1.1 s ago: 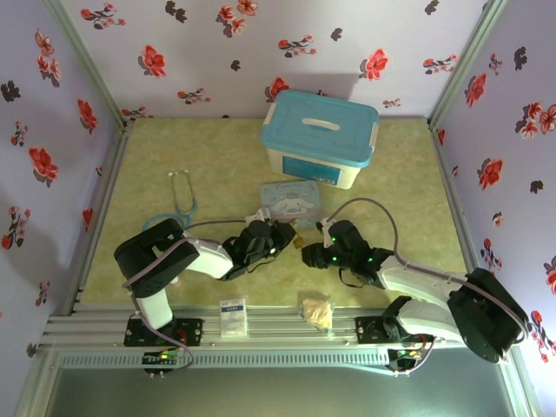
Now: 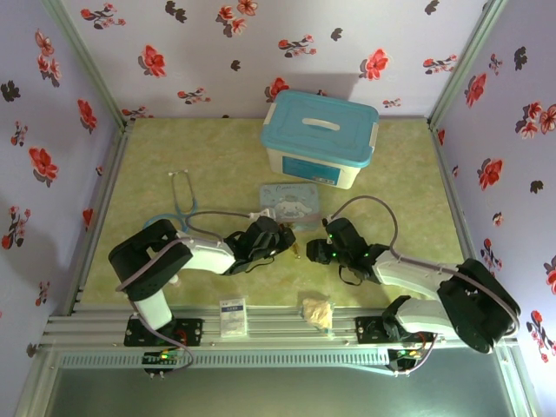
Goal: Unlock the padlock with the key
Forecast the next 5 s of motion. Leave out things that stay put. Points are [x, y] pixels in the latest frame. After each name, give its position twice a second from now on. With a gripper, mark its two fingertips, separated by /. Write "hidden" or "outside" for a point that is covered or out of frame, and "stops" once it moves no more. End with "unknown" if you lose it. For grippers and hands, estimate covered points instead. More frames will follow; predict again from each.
robot's left gripper: [293, 236]/[293, 235] [286, 239]/[288, 238] [271, 243]/[281, 240] [266, 249]/[283, 248] [267, 247]/[282, 246] [267, 249]/[283, 251] [271, 249]/[283, 254] [273, 248]/[281, 253] [269, 243]/[275, 249] [271, 238]/[275, 245] [275, 234]/[279, 241]
robot's right gripper: [311, 247]/[323, 247] [309, 247]/[321, 247] [308, 247]/[320, 246] [308, 245]/[321, 244] [309, 245]/[321, 244] [309, 244]/[321, 244] [311, 247]/[323, 246] [311, 246]/[324, 246] [314, 228]/[326, 229] [314, 215]/[327, 216] [315, 208]/[328, 210]

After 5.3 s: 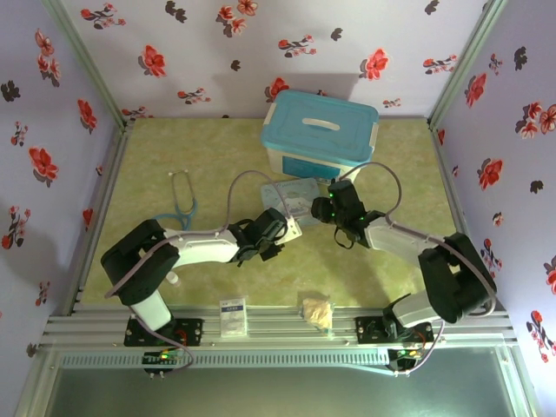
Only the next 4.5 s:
robot's left gripper: [276, 232]/[279, 239] [281, 225]/[284, 232] [288, 231]/[291, 239] [293, 252]/[295, 259] [294, 253]/[299, 264] [297, 256]/[305, 265] [313, 263]/[328, 273] [291, 249]/[306, 254] [240, 225]/[259, 227] [160, 208]/[192, 202]
robot's right gripper: [317, 205]/[328, 207] [304, 207]/[313, 209] [304, 207]/[312, 209] [306, 207]/[314, 209] [312, 210]/[321, 213] [333, 214]/[344, 217] [335, 228]/[347, 231] [316, 260]/[328, 262] [316, 259]/[327, 260] [342, 220]/[372, 227]

